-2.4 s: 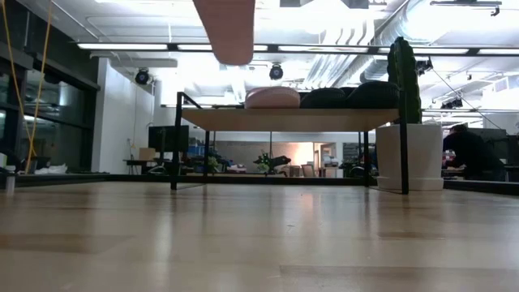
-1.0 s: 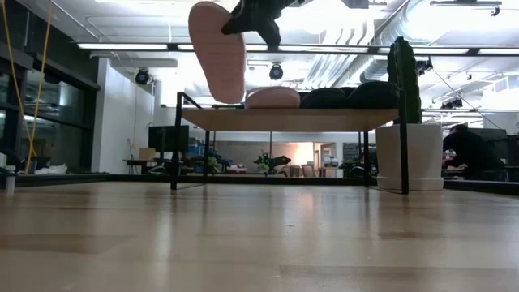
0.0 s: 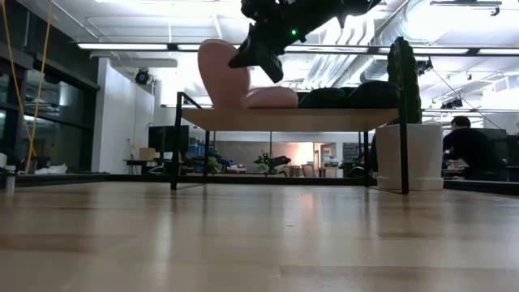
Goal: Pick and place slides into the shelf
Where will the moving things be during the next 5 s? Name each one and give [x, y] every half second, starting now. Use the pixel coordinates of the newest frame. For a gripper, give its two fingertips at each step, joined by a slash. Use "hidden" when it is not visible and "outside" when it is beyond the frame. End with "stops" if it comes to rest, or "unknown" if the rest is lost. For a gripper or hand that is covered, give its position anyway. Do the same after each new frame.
pink slide sandal: [225, 75] [220, 70] [223, 73] [224, 75] [223, 75] [221, 75] [218, 81] [215, 89] [213, 93] stops
robot's right gripper: [231, 61]/[231, 60] [226, 52]/[227, 52] [231, 60]/[231, 59] [230, 62]/[231, 61] [228, 63]/[228, 61] [229, 65]/[229, 62] [226, 69]/[226, 60] [231, 80]/[230, 73] [233, 84]/[231, 77] [235, 86]/[233, 78] [240, 40]/[236, 37]

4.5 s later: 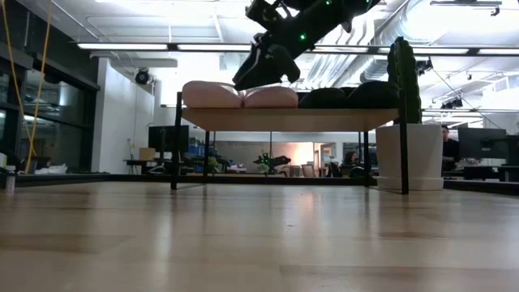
robot's right gripper: [235, 86]/[233, 78] [240, 40]/[236, 37] outside outside outside outside outside outside outside outside outside

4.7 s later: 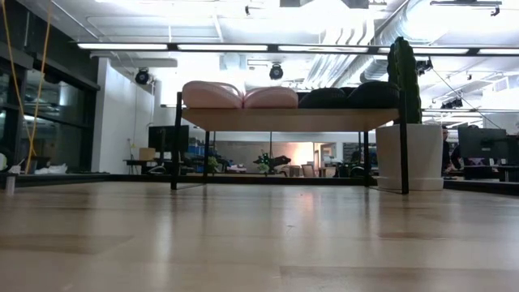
robot's left gripper: outside outside outside outside outside outside outside outside outside outside [133, 6]/[133, 6]

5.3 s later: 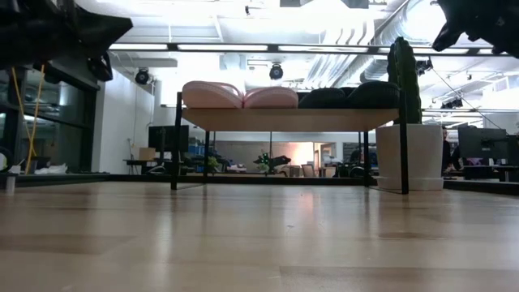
robot's left gripper: [135, 15]/[135, 15] [142, 52]/[142, 52] [141, 65]/[141, 65] [141, 65]/[141, 65] [138, 63]/[138, 63] [140, 69]/[140, 69] stops
robot's right gripper: outside [403, 39]/[403, 39] [398, 64]/[398, 64] [397, 79]/[397, 79] [400, 77]/[400, 77] stops

